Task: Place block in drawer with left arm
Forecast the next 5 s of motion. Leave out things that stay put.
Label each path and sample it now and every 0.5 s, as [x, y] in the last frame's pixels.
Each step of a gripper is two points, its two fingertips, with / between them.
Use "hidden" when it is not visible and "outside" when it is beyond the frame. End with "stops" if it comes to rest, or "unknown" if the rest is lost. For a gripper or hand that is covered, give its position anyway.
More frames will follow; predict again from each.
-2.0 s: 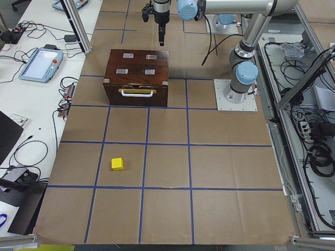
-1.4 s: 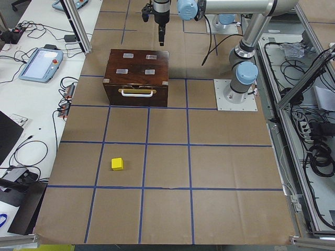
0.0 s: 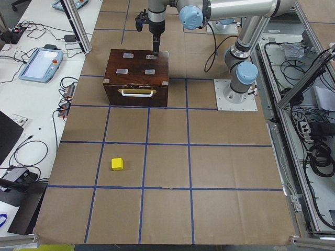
robot's left gripper: [156, 57]/[157, 46] [153, 76]/[155, 63] [147, 95]/[149, 81] [141, 104]/[143, 90] [138, 109]/[140, 95] [138, 109]/[140, 94] [136, 109]/[138, 95] [135, 108]/[137, 94] [136, 109]/[138, 95] stops

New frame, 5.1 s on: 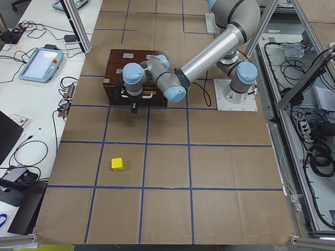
wooden drawer with white handle: [137, 93] [136, 94] [136, 96] [136, 97] [136, 98] [136, 99] stops
robot's left gripper: [136, 111]/[138, 97] [136, 114]/[138, 100] [137, 117]/[138, 103] [138, 121]/[139, 107] [138, 124]/[139, 109] [139, 126]/[139, 112] [138, 129]/[139, 115] [136, 131]/[136, 116] [138, 132]/[138, 117] [137, 145]/[136, 129] [125, 157]/[125, 140]

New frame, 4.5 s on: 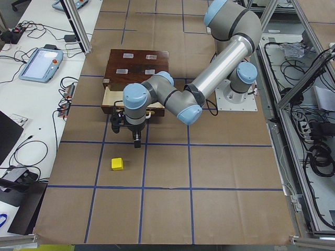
yellow block: [117, 164] [117, 164] [117, 164] [117, 164] [117, 164] [117, 164] [117, 164] [118, 165] [121, 151] [123, 131] [126, 115]
robot's left gripper: [137, 145]/[136, 128] [125, 157]/[125, 139] [115, 168]/[116, 150] [113, 169]/[114, 152] [114, 167]/[115, 151] [114, 170]/[115, 154] [115, 172]/[116, 156] [118, 171]/[119, 162] [116, 166]/[117, 157] [121, 146]/[122, 136] [128, 113]/[128, 104]

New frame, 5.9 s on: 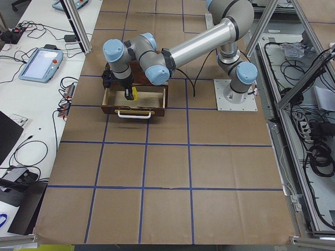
yellow block: [132, 93] [134, 97] [136, 101] stops
robot's left gripper: [132, 99]/[132, 91] [131, 103]/[131, 95] [130, 105]/[130, 91] [130, 100]/[130, 86] [133, 95]/[133, 81] [135, 90]/[134, 76] [140, 66]/[139, 53] [145, 46]/[143, 34] [151, 43]/[149, 32] [154, 42]/[153, 31] [154, 41]/[154, 31]

